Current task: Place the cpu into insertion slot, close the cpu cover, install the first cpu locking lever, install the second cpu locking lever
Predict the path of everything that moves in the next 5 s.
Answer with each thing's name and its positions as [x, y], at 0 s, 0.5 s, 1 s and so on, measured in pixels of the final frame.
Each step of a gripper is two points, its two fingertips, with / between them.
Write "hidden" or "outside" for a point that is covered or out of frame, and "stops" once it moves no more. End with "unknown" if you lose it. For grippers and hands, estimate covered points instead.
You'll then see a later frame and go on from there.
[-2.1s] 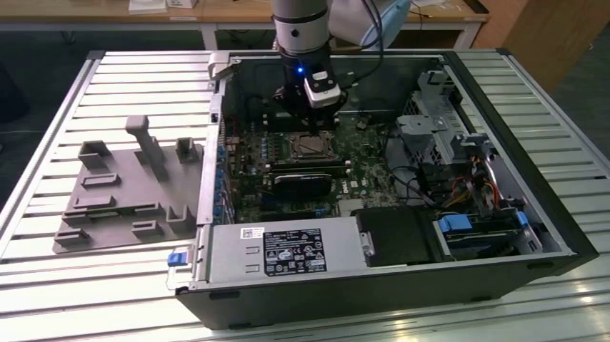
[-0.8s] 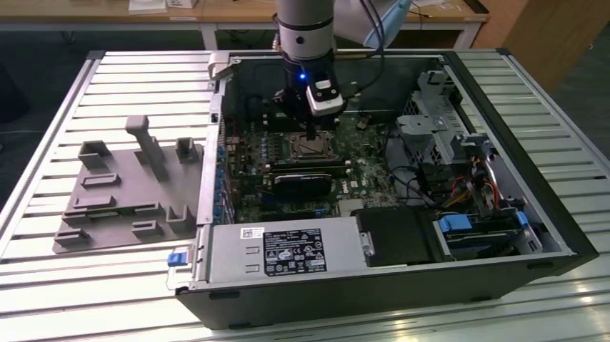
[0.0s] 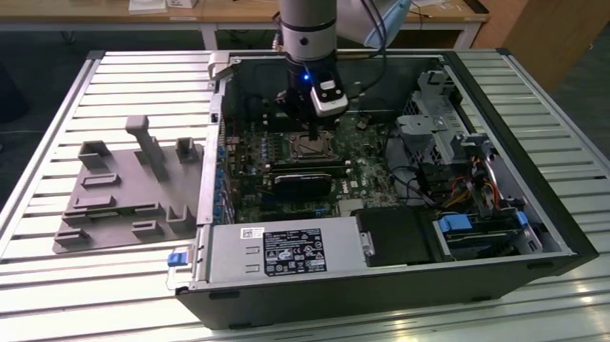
gripper: [314, 141]/[314, 141] [314, 141]/[314, 141] [315, 138]/[315, 138] [315, 137]/[315, 137] [315, 137]/[315, 137] [315, 137]/[315, 137] [315, 139]/[315, 139] [316, 143]/[316, 142] [317, 146]/[317, 146] [318, 151]/[318, 151] [318, 153]/[318, 153]

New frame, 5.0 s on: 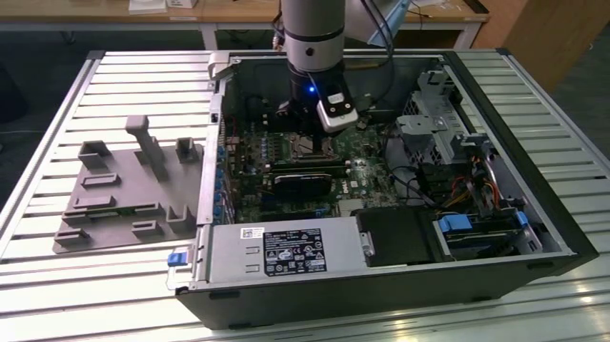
gripper: [318, 153]/[318, 153] [318, 152]/[318, 152] [317, 154]/[317, 154] [317, 154]/[317, 154] [314, 155]/[314, 155] [311, 156]/[311, 156] [309, 157]/[309, 156] [308, 158]/[308, 158] stops

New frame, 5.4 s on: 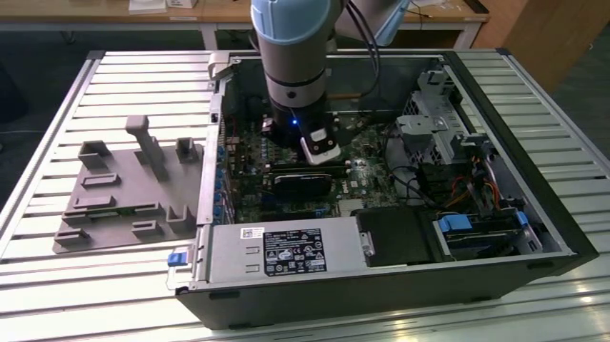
gripper: [303, 160]/[303, 160] [301, 161]/[301, 161] [299, 161]/[299, 161] [297, 161]/[297, 161] [295, 161]/[295, 161] [295, 163]/[295, 163] [293, 162]/[293, 162] stops

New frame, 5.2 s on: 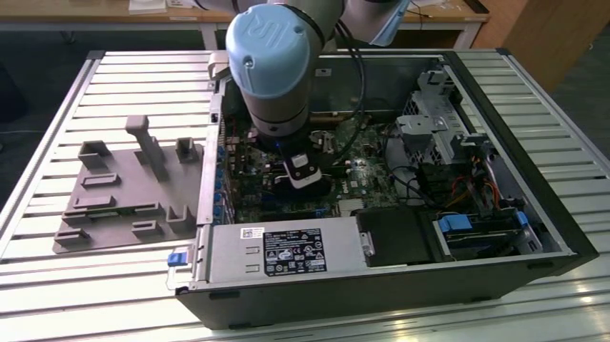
gripper: [289, 161]/[289, 161] [289, 161]/[289, 161] [289, 161]/[289, 161] [289, 160]/[289, 160] [289, 159]/[289, 159] [289, 156]/[289, 156] [289, 153]/[289, 153] [290, 154]/[290, 154] [292, 156]/[292, 156] [295, 155]/[295, 155] [302, 154]/[302, 154]

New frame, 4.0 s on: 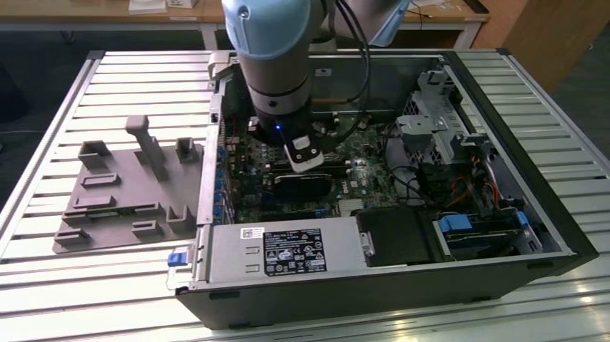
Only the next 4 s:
gripper: [292, 156]/[292, 156] [295, 155]/[295, 155] [302, 154]/[302, 154] [307, 153]/[307, 153] [308, 149]/[308, 149] [310, 147]/[310, 147] [313, 146]/[313, 146] stops

